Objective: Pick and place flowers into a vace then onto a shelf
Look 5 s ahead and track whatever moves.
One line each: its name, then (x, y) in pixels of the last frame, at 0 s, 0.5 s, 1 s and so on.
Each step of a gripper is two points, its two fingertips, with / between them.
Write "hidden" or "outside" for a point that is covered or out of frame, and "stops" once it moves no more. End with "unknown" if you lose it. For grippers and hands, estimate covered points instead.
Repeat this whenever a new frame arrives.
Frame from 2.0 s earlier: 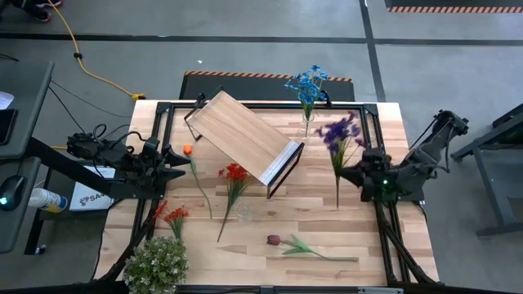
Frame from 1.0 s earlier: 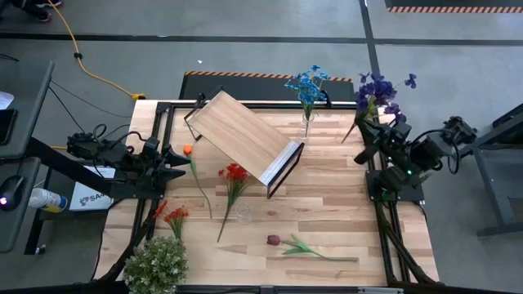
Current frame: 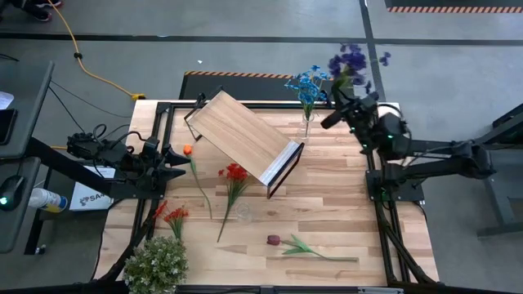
purple flower bunch: (346, 74) (335, 74) (326, 77) (319, 82) (318, 83) (311, 86) (309, 89) (308, 92) (308, 100) (309, 112) (308, 117)
robot's right gripper: (335, 86)/(335, 86) (327, 85)/(327, 85) (321, 89)/(321, 89) (317, 93)/(317, 93) (316, 93)/(316, 93) (309, 95)/(309, 95) (311, 98)/(313, 97) (307, 103)/(308, 102) (302, 109)/(308, 107) (307, 115)/(314, 112) (309, 123)/(315, 118)

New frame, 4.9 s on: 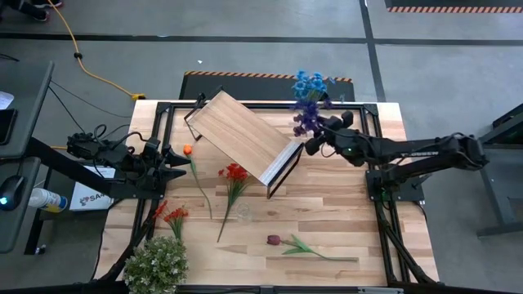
robot's right gripper: (309, 121)/(314, 116) (314, 125)/(320, 121) (315, 131)/(320, 126) (323, 140)/(328, 135) (327, 181)/(329, 177) (329, 205)/(331, 201) (321, 236)/(322, 231) (317, 248)/(318, 242) (312, 248)/(312, 241) (309, 252)/(310, 245) (310, 252)/(310, 245)

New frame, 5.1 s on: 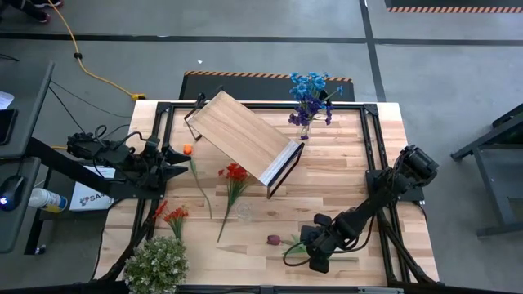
dark red tulip: (306, 248) (306, 248) (306, 248) (306, 248) (306, 246) (312, 208) (320, 167) (353, 121) (382, 84) (410, 47) (407, 50)
robot's right gripper: (310, 252)/(310, 245) (309, 252)/(310, 245) (311, 255)/(311, 248) (309, 253)/(311, 246) (310, 247)/(310, 246) (306, 237)/(306, 236) (317, 169)/(317, 169) (338, 124)/(338, 124) (359, 95)/(359, 95) (392, 56)/(392, 56) (394, 56)/(394, 56)

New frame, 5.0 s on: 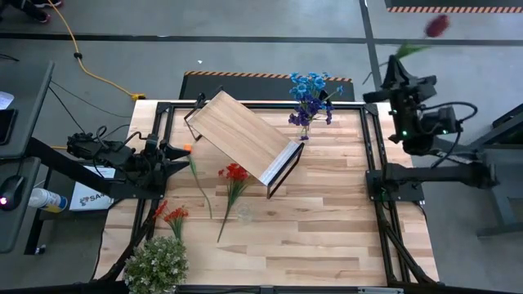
dark red tulip: (407, 50) (410, 75) (403, 85) (400, 90) (392, 85) (377, 79) (364, 79) (358, 81) (353, 82) (351, 82) (346, 85)
robot's right gripper: (394, 56)/(394, 56) (391, 82)/(391, 82) (385, 88)/(385, 88) (383, 95)/(383, 95) (382, 90)/(382, 90) (361, 82)/(361, 82) (351, 84)/(351, 84) (346, 85)/(346, 85) (342, 87)/(342, 87) (339, 89)/(339, 89) (337, 90)/(337, 90)

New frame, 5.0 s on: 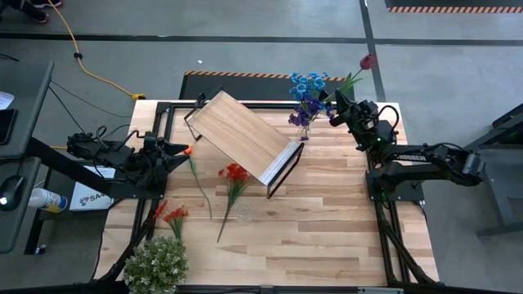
dark red tulip: (346, 85) (339, 87) (335, 89) (338, 88) (341, 88) (336, 89) (329, 92) (325, 97) (321, 102) (318, 108) (317, 111)
robot's right gripper: (337, 90)/(337, 90) (332, 91)/(332, 91) (328, 94)/(328, 94) (331, 92)/(331, 92) (335, 91)/(335, 91) (331, 93)/(331, 93) (326, 97)/(326, 97) (321, 101)/(322, 100) (316, 107)/(318, 106) (313, 111)/(314, 110) (311, 114)/(313, 111)

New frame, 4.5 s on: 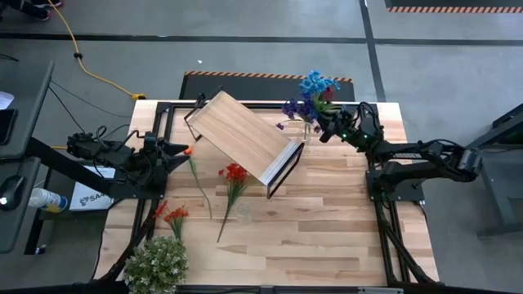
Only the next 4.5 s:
robot's right gripper: (313, 111)/(314, 110) (311, 114)/(313, 111) (313, 115)/(314, 112) (316, 115)/(316, 112) (318, 112)/(318, 109) (318, 111)/(318, 108) (321, 110)/(320, 107) (321, 112)/(320, 108) (325, 113)/(323, 106) (332, 115)/(328, 108)

